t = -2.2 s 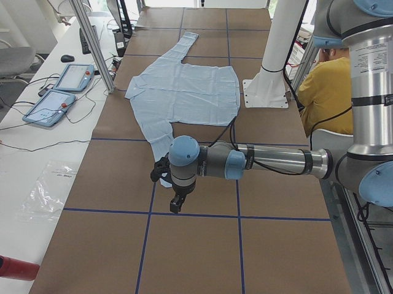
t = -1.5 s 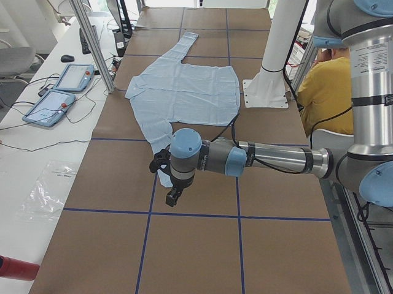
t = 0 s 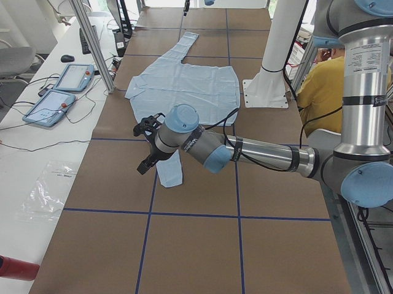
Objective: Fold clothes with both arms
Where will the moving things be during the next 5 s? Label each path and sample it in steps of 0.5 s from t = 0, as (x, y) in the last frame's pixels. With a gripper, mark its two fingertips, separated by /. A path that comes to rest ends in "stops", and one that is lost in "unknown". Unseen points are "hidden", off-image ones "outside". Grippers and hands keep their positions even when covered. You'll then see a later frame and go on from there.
robot's right gripper: (185, 17)/(185, 13) (187, 28)/(187, 24) (188, 32)/(188, 29) (189, 35)/(189, 32) (188, 36)/(188, 33) (187, 34)/(187, 34) (178, 29)/(178, 28) (167, 39)/(167, 39) (161, 58)/(161, 58) (164, 81)/(164, 80) (167, 93)/(167, 92)

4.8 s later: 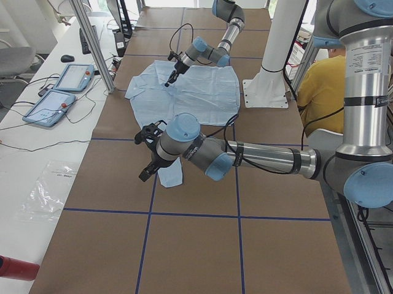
robot's left gripper: (145, 178)/(161, 163) (145, 179)/(161, 164) (142, 174)/(159, 160) (150, 169)/(162, 154) (159, 176)/(166, 159) (170, 176)/(172, 164) (175, 178)/(177, 167) (179, 183)/(181, 171) (180, 183)/(182, 172) (180, 182)/(181, 175) (182, 179)/(182, 179)
robot's right gripper: (167, 89)/(167, 88) (166, 96)/(167, 92) (158, 86)/(162, 80) (156, 53)/(159, 46) (164, 23)/(164, 17) (172, 12)/(171, 7) stops

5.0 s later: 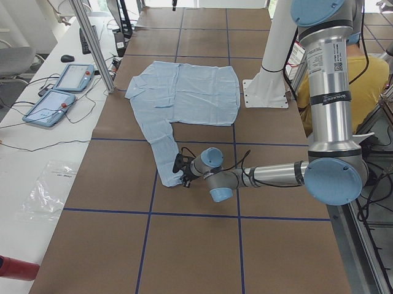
light blue long-sleeved shirt: (180, 102) (180, 100) (181, 98) (182, 95) stops
robot's left gripper: (182, 178)/(182, 178) (172, 147)/(172, 147) (158, 100)/(158, 100) (163, 68)/(164, 68) (172, 62)/(172, 62) (180, 71)/(180, 71) (185, 72)/(186, 72) (189, 72)/(192, 62) (182, 83)/(187, 73) (186, 92)/(192, 81) (202, 112)/(207, 99)
robot's right gripper: (174, 12)/(174, 7) (174, 12)/(174, 7) (174, 12)/(174, 7) (175, 12)/(174, 7) (175, 12)/(175, 7) (175, 12)/(175, 7) (175, 12)/(175, 7) (175, 13)/(175, 8) (178, 20)/(178, 15) (192, 39)/(194, 33) (211, 50)/(213, 45)

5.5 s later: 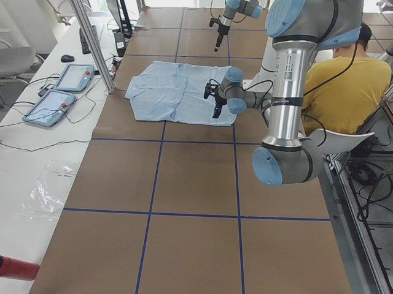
robot's left gripper: (220, 120)/(222, 108) (225, 123)/(226, 117) (227, 124)/(228, 119) (228, 124)/(229, 120) (229, 124)/(229, 120) (229, 125)/(229, 121) (229, 125)/(229, 122) (229, 122)/(229, 122) (229, 119)/(229, 119) (227, 118)/(227, 118) (226, 118)/(226, 118)
robot's right gripper: (217, 53)/(218, 48) (217, 53)/(219, 48) (217, 53)/(219, 48) (218, 54)/(219, 49) (218, 54)/(219, 49) (218, 54)/(219, 49) (218, 55)/(220, 49) (220, 55)/(221, 50) (224, 58)/(225, 53) (227, 61)/(228, 57) (228, 68)/(229, 64)

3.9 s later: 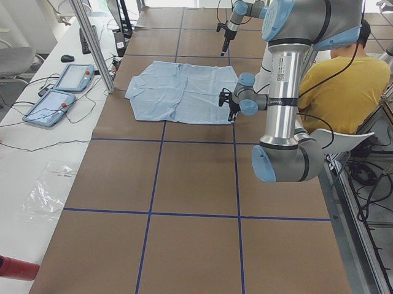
light blue long-sleeved shirt: (183, 94) (183, 94) (183, 94) (183, 94) (183, 94) (183, 94) (185, 92) (191, 88) (198, 84) (197, 87) (193, 88)
robot's left gripper: (229, 120)/(229, 120) (227, 119)/(227, 119) (226, 118)/(226, 118) (226, 118)/(226, 118) (226, 118)/(226, 118) (226, 117)/(226, 117) (226, 115)/(226, 115) (233, 100)/(233, 100) (248, 77)/(248, 77) (237, 78)/(237, 78) (204, 82)/(204, 82)
robot's right gripper: (223, 58)/(225, 53) (226, 61)/(227, 57) (227, 67)/(229, 64) (229, 69)/(229, 66) (229, 69)/(230, 67) (230, 70)/(231, 68) (230, 68)/(230, 68) (236, 52)/(236, 52) (241, 35)/(241, 35) (230, 38)/(230, 38) (208, 36)/(208, 36)

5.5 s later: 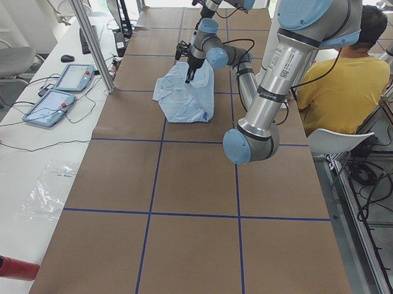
light blue long-sleeved shirt: (187, 89) (186, 91) (186, 92) (185, 92) (185, 92) (185, 92) (185, 92) (182, 96) (179, 100) (169, 107) (161, 113)
robot's left gripper: (181, 86)/(181, 86) (164, 104)/(164, 104) (160, 114)/(160, 114) (160, 115)/(160, 115) (172, 114)/(174, 105) (199, 120)/(202, 109) (205, 120)/(207, 111) (205, 112)/(205, 112) (182, 122)/(182, 121) (146, 133)/(146, 133) (120, 129)/(120, 129)
robot's right gripper: (190, 39)/(190, 39) (175, 51)/(175, 51) (173, 60)/(173, 60) (173, 62)/(174, 61) (174, 60)/(178, 54) (175, 58)/(179, 52) (175, 58)/(180, 53) (175, 59)/(180, 53) (176, 59)/(180, 53) stops

